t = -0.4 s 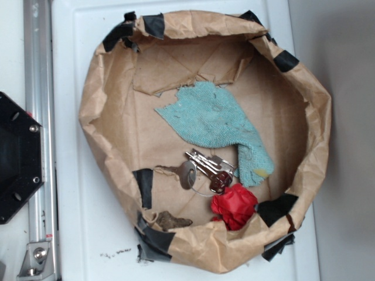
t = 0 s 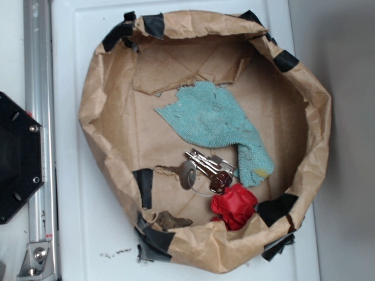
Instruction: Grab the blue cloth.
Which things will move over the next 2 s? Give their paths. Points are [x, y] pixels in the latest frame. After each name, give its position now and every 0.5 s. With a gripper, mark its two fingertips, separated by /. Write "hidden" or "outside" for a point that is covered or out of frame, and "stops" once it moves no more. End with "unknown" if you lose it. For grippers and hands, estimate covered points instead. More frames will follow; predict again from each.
blue cloth: [218, 126] [218, 126] [218, 126] [219, 122] [221, 118]
bunch of keys: [207, 172] [207, 172] [207, 172] [198, 164] [189, 157]
robot's right gripper: outside [154, 89]/[164, 158] [259, 84]/[254, 139] [253, 107]/[248, 146] [234, 108]/[232, 128]

